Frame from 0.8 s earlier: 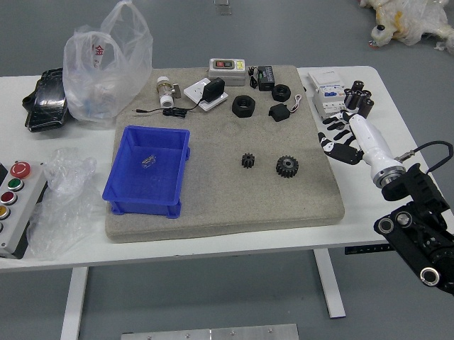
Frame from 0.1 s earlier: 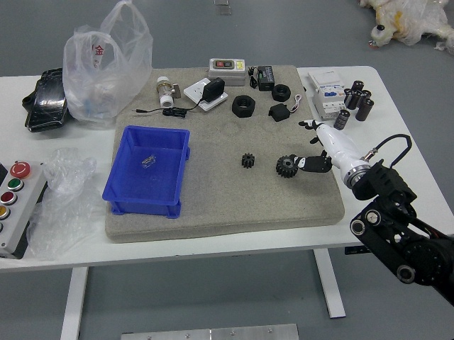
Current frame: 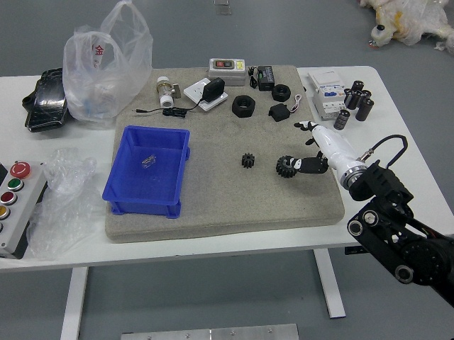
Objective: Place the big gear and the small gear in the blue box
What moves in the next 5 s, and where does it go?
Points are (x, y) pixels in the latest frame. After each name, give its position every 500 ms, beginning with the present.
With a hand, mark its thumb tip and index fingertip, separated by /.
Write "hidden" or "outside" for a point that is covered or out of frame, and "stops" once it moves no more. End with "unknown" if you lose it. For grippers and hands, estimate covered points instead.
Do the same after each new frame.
big black gear: (287, 166) (287, 166) (287, 166) (287, 166) (287, 166) (287, 167) (284, 165) (238, 137) (195, 150) (156, 174) (122, 192)
white and black robot hand: (284, 160)/(294, 125) (282, 164)/(291, 129) (279, 169)/(288, 136) (277, 175)/(287, 143) (275, 181)/(286, 150) (278, 180)/(283, 154) (278, 175)/(280, 153) (234, 149)/(232, 125) (195, 163)/(187, 137) (166, 181)/(152, 152) (172, 173)/(156, 133)

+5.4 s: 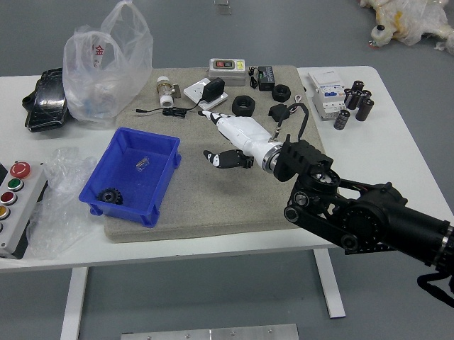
small black gear: (248, 160) (248, 160) (248, 160) (247, 164) (235, 154) (159, 158) (139, 181) (155, 178) stops
white and black robot hand: (205, 152)/(199, 113) (231, 161)/(228, 130) (242, 169)/(240, 140) (244, 170)/(243, 156) (232, 160)/(229, 147) (159, 167)/(150, 151) (136, 188)/(123, 173) (141, 177)/(124, 155) (193, 137)/(181, 116) (281, 120)/(274, 98) (339, 121)/(332, 95)

